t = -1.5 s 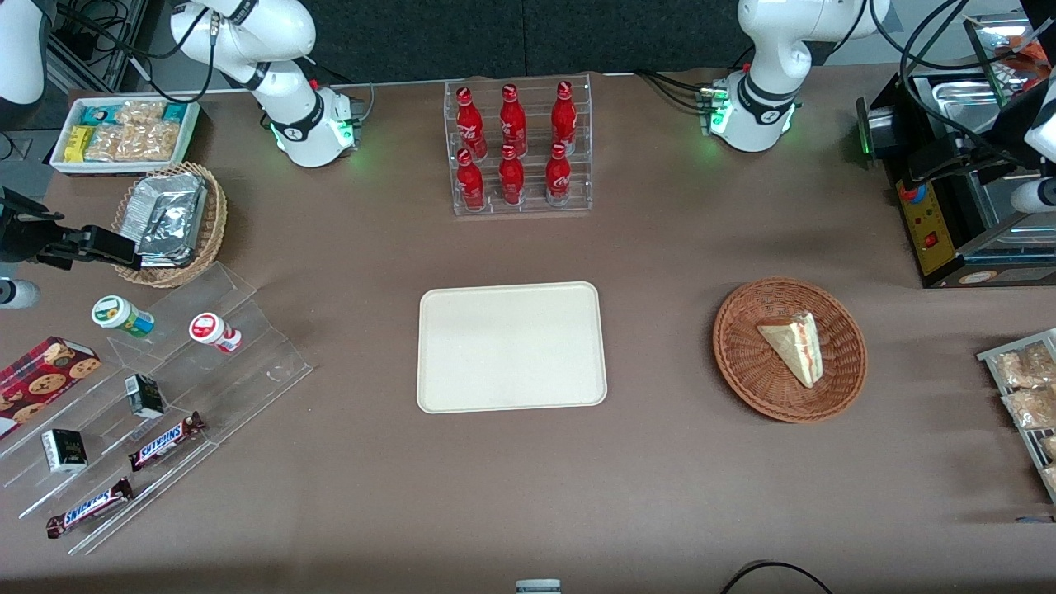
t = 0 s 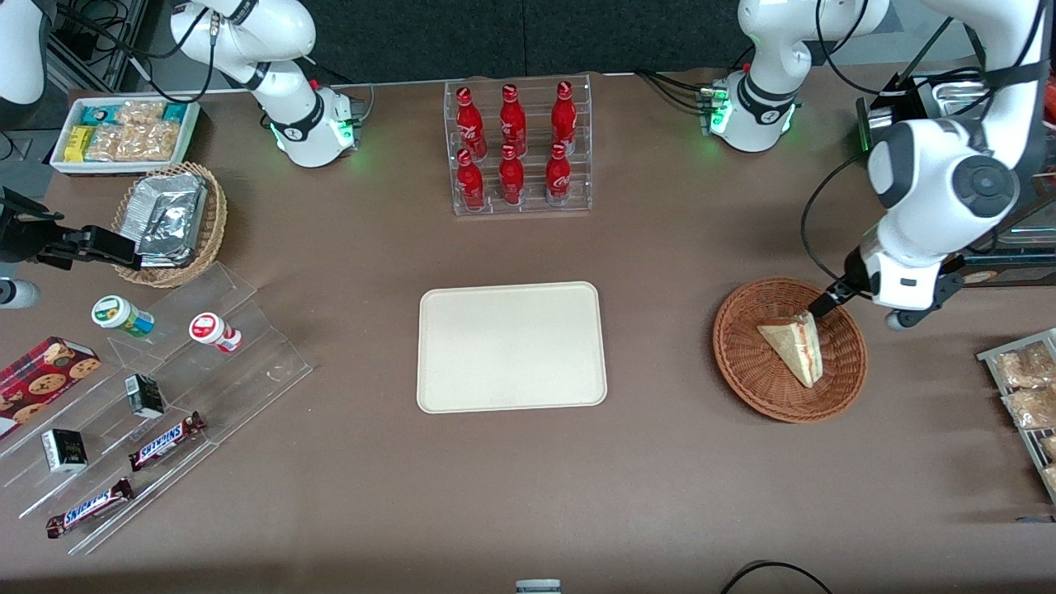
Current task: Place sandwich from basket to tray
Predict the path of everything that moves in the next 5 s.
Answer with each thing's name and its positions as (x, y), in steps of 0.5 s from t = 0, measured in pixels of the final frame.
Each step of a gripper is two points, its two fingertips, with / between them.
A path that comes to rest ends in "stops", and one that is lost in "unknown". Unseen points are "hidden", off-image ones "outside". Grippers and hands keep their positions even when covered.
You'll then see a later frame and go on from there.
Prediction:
wrapped triangular sandwich: (795, 345) (795, 345) (795, 346) (794, 347) (792, 344) (759, 333) (648, 338) (564, 338) (538, 336) (534, 336) (530, 335)
gripper: (816, 312)/(851, 284) (799, 332)/(832, 306) (780, 339)/(813, 314) (777, 338)/(800, 321) (787, 336)/(795, 330) (765, 308)/(772, 304) (640, 305)/(647, 302) (549, 312)/(555, 311) (528, 312)/(534, 310) (526, 314)/(534, 312) (507, 320)/(546, 313)

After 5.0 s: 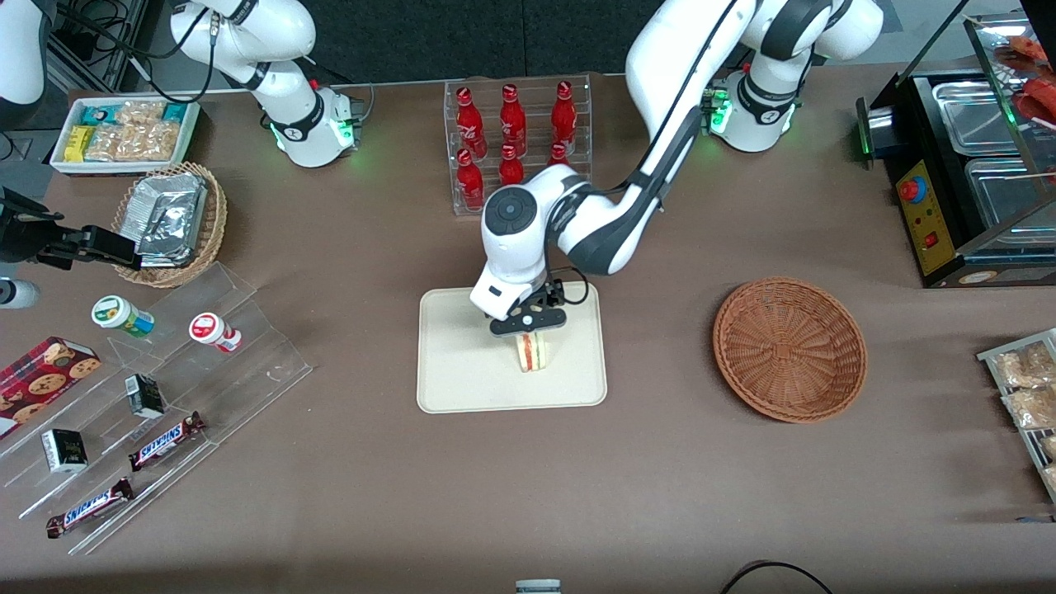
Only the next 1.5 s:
gripper: (507, 320)/(546, 313) (576, 309)/(627, 288) (742, 270)/(803, 244) (845, 224)/(912, 206)

